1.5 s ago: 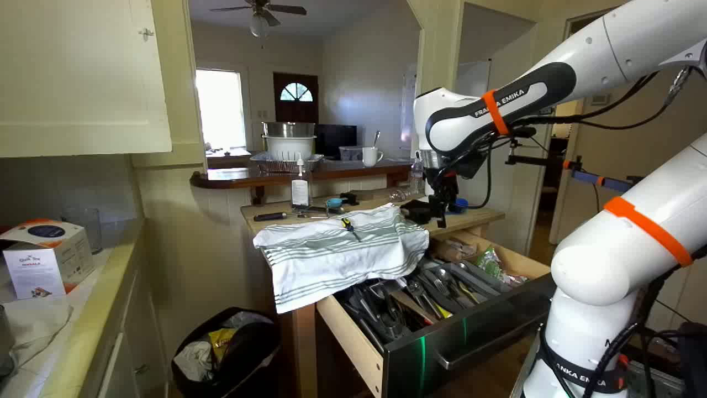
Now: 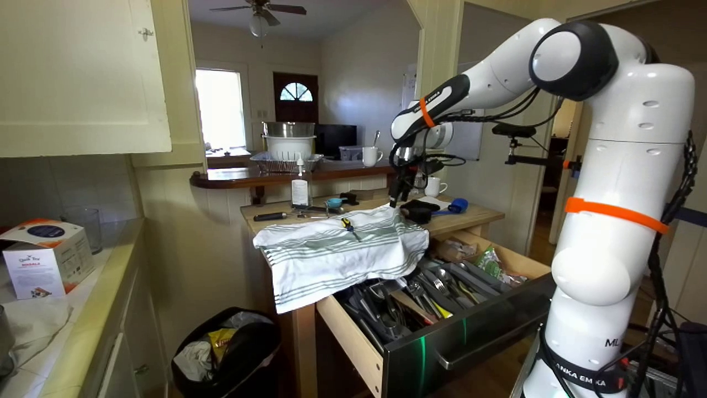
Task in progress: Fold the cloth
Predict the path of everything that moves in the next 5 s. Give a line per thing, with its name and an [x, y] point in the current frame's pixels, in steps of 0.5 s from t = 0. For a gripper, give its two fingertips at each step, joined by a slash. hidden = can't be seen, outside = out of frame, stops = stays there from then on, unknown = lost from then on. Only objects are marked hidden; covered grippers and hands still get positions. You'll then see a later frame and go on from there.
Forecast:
gripper: [404, 202]/[394, 208] [398, 203]/[390, 209] [405, 199]/[394, 202] [402, 203]/[389, 203] [401, 207]/[386, 208] [403, 211]/[388, 213] [401, 216]/[393, 217] [395, 208]/[394, 208] [380, 191]/[379, 191] [360, 202]/[359, 202] [343, 214]/[342, 215]

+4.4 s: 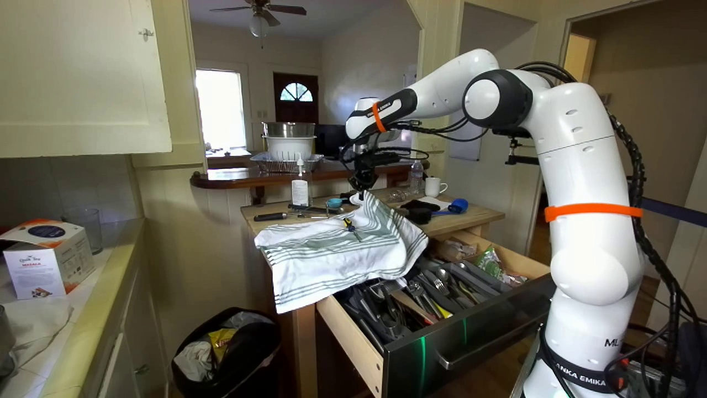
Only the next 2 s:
gripper: [364, 199]/[363, 199] [346, 212]/[345, 212] [339, 225]/[338, 225] [352, 217]/[342, 223] [385, 169]/[367, 173]

